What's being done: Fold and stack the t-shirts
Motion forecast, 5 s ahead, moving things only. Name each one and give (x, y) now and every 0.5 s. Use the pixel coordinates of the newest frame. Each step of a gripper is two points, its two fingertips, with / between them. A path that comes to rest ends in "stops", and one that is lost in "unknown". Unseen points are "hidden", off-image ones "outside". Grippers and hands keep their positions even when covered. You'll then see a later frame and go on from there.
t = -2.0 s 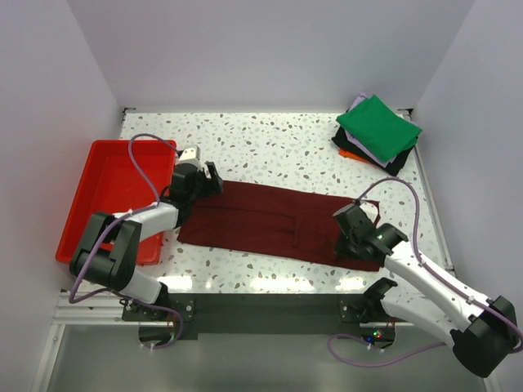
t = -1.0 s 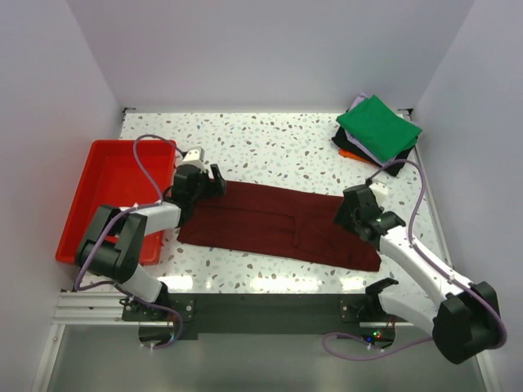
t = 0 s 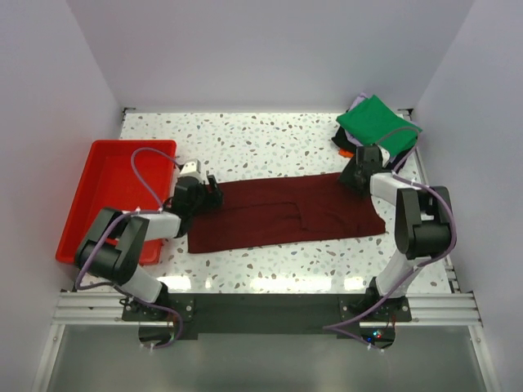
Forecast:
dark red t-shirt: (285, 212) (285, 212) (285, 212) (285, 210) (279, 210) (269, 213) (264, 207) (265, 201) (266, 201) (266, 201) (270, 200)
robot's left gripper: (203, 197)/(223, 193) (214, 194)/(236, 195) (227, 198)/(247, 203) (224, 198)/(245, 201) (218, 213)/(238, 214) (221, 228)/(240, 229) (224, 236)/(242, 238) (241, 247)/(256, 254) (247, 247)/(261, 255) (244, 252)/(259, 259) (251, 256)/(265, 264)
robot's right gripper: (343, 180)/(357, 189) (328, 172)/(347, 181) (311, 186)/(331, 192) (306, 187)/(326, 193) (295, 174)/(314, 179) (279, 162)/(298, 165) (257, 152)/(275, 154) (249, 146)/(267, 147) (254, 147)/(274, 147) (257, 152)/(277, 151) (264, 156)/(284, 157)

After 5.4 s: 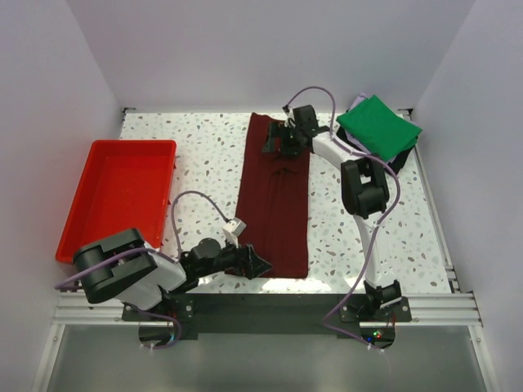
dark red t-shirt: (274, 198) (275, 197) (275, 197) (275, 197) (275, 197) (275, 197) (275, 197) (275, 197) (275, 197) (275, 191) (275, 184)
robot's left gripper: (258, 258)/(271, 266) (266, 243)/(281, 252) (237, 227)/(259, 234) (223, 243)/(243, 247) (218, 249)/(237, 252) (219, 253)/(236, 256) (224, 257)/(234, 259) (228, 265)/(235, 266) (234, 268)/(234, 268) (238, 260)/(238, 260) (246, 233)/(246, 233)
robot's right gripper: (264, 150)/(284, 152) (266, 150)/(284, 152) (282, 164)/(304, 163) (299, 240)/(321, 239) (302, 266)/(316, 265) (306, 270)/(311, 270) (305, 269)/(307, 269) (305, 269)/(306, 269) (305, 268)/(305, 268) (308, 265)/(308, 265) (305, 242)/(305, 242)

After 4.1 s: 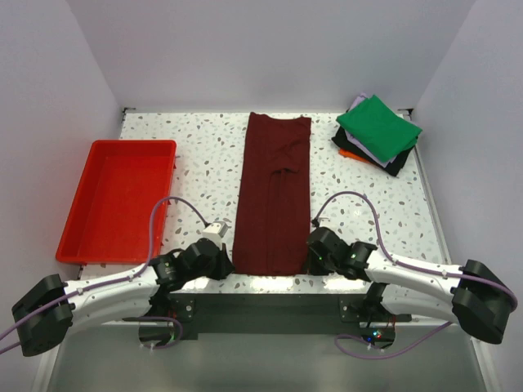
dark red t-shirt: (275, 197) (275, 189) (275, 182) (275, 173) (276, 168) stops
robot's left gripper: (234, 268)/(234, 268) (240, 257)/(240, 257) (246, 231)/(246, 231) (250, 202)/(250, 202) (248, 176)/(248, 176) (247, 169)/(247, 169) (233, 158)/(248, 157) (223, 187)/(239, 186) (224, 198)/(240, 198) (225, 201)/(241, 201) (228, 207)/(241, 207)
robot's right gripper: (305, 268)/(305, 268) (308, 264)/(308, 264) (305, 237)/(305, 237) (302, 199)/(302, 199) (305, 179)/(305, 179) (310, 174)/(310, 174) (299, 158)/(320, 160) (306, 185)/(325, 188) (308, 202)/(321, 204) (306, 206)/(314, 207) (309, 208)/(309, 208)

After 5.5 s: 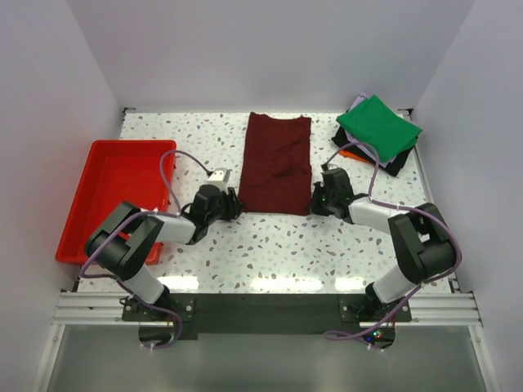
dark red t-shirt: (276, 165) (278, 167) (278, 179) (277, 184) (277, 186) (277, 184) (276, 181) (275, 178) stops
robot's left gripper: (236, 206)/(244, 206) (246, 211)/(246, 211) (246, 210)/(246, 210) (240, 213)/(240, 213) (240, 201)/(240, 201) (241, 167)/(241, 167) (243, 153)/(243, 153) (228, 138)/(245, 137) (226, 162)/(241, 161) (234, 174)/(245, 173) (239, 174)/(242, 173)
robot's right gripper: (309, 208)/(309, 208) (310, 210)/(311, 210) (314, 209)/(314, 209) (324, 214)/(324, 214) (318, 190)/(318, 191) (315, 156)/(315, 156) (309, 150)/(309, 151) (298, 136)/(322, 139) (305, 165)/(326, 170) (303, 173)/(320, 178) (298, 169)/(311, 174)

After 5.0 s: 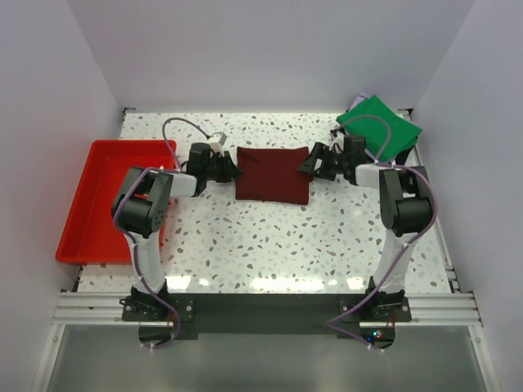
dark red t-shirt: (274, 176) (275, 174) (280, 168) (297, 150) (315, 129) (339, 108) (358, 96) (365, 107) (373, 115) (379, 123) (380, 125)
robot's left gripper: (239, 173)/(242, 173) (241, 173)/(244, 172) (231, 171)/(248, 170) (220, 170)/(238, 168) (215, 169)/(233, 167) (214, 173)/(232, 170) (214, 173)/(232, 170) (214, 173)/(232, 170) (215, 175)/(232, 172) (211, 160)/(231, 159) (183, 160)/(207, 157)
robot's right gripper: (298, 169)/(312, 174) (290, 172)/(296, 173) (295, 171)/(296, 171) (313, 137)/(314, 137) (327, 107)/(328, 107) (348, 84)/(349, 85) (374, 72)/(375, 72) (387, 88)/(388, 88) (403, 107)/(404, 107) (400, 118)/(427, 129) (335, 153)/(362, 158)

